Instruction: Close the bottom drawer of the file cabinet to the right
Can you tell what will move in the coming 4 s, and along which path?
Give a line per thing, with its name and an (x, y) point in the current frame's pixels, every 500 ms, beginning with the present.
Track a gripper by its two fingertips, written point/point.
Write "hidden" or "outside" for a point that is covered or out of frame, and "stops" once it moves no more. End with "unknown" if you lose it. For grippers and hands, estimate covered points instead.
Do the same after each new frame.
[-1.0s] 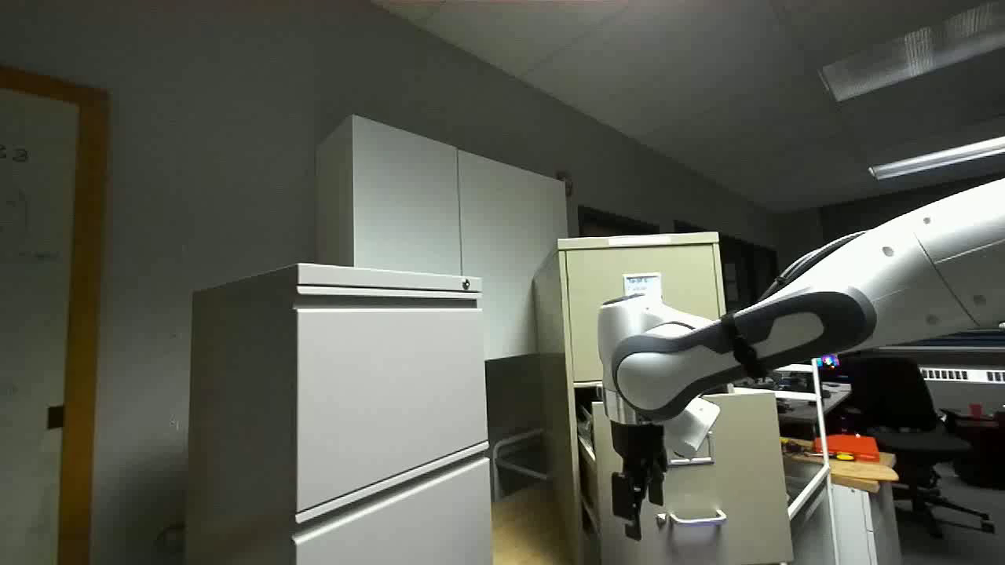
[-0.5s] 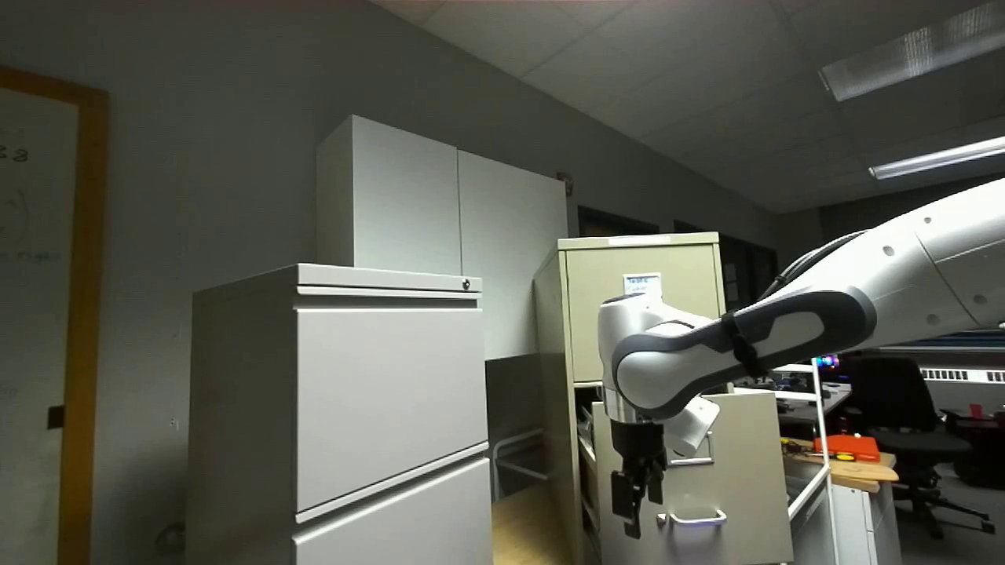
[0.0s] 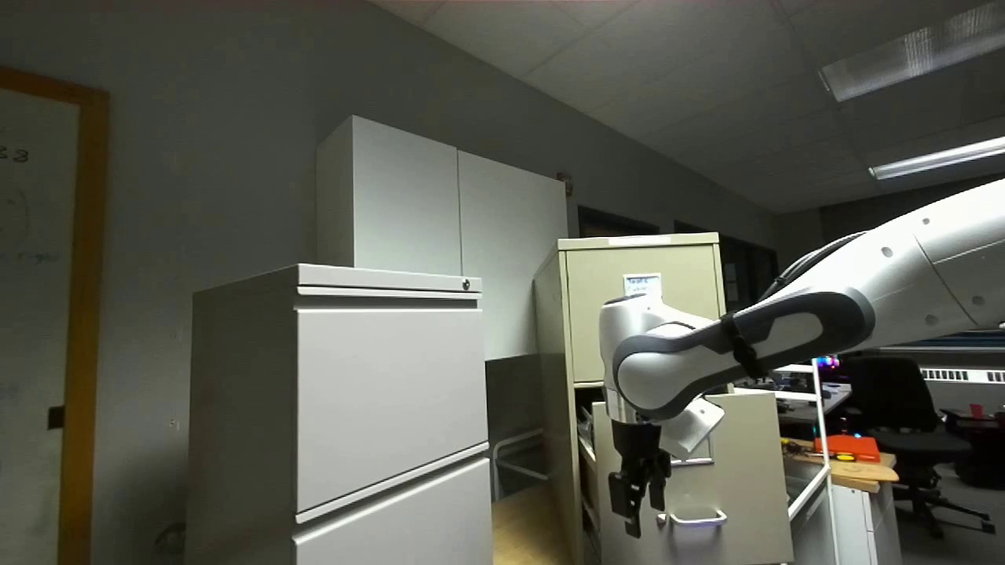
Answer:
beige file cabinet drawer: (683, 480) (683, 480) (683, 480) (682, 479) (675, 472) (665, 462) (659, 455) stops
gripper: (662, 511)/(639, 535) (664, 506)/(653, 511) (671, 476)/(671, 476) (663, 469)/(663, 469) (653, 461)/(652, 461) (640, 450)/(640, 450) (634, 445)/(634, 445) stops

